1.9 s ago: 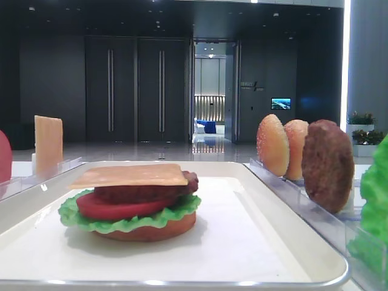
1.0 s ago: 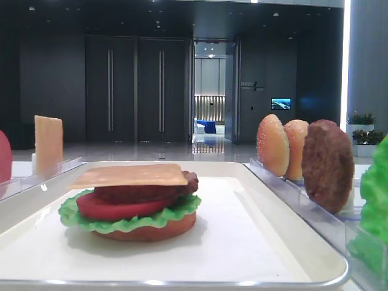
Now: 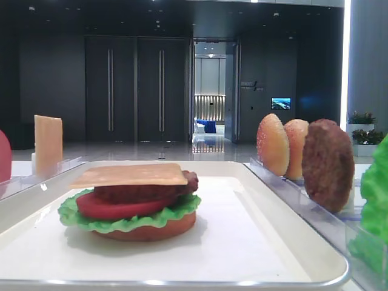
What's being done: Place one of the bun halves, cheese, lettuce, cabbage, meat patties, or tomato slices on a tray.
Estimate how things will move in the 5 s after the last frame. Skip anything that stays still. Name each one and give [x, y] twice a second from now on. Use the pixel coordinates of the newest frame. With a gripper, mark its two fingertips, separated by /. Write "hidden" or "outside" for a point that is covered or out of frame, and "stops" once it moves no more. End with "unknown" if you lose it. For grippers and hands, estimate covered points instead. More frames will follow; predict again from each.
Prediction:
sesame bun top: [273, 145] [273, 145] [273, 145] [273, 145] [273, 145] [273, 145] [272, 144] [271, 143] [265, 121] [249, 87] [196, 67]
robot's right gripper: outside outside [356, 50]/outside [229, 41]/[271, 51] [232, 85]/[271, 89] [237, 113]/[274, 117] [229, 119]/[261, 124] [246, 122]/[254, 123] [241, 88]/[250, 90] [233, 37]/[242, 40] [134, 1]/[147, 6]

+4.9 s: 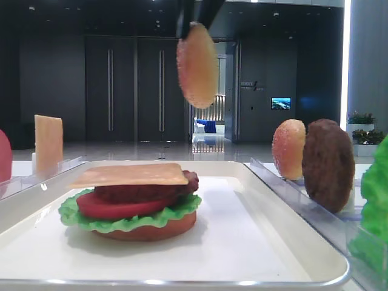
sesame bun top: [198, 65] [188, 75] [153, 54] [130, 51] [129, 82] [128, 113] [121, 119] [118, 125] [119, 130] [123, 134] [137, 152]
robot's right gripper: [155, 9]/[167, 14] outside/[129, 5] outside outside outside/[101, 2] [96, 15]/[106, 28] [86, 35]/[96, 47] [89, 39]/[99, 52] [94, 53]/[105, 65] [100, 62]/[127, 89] [125, 67]/[166, 107]

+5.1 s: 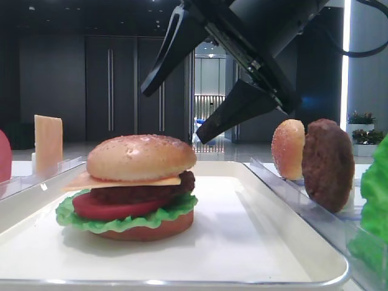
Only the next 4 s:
robot's right gripper: [123, 65]/[167, 108] [116, 30]/[165, 80] outside/[230, 4] [288, 27]/[332, 40] outside outside stops

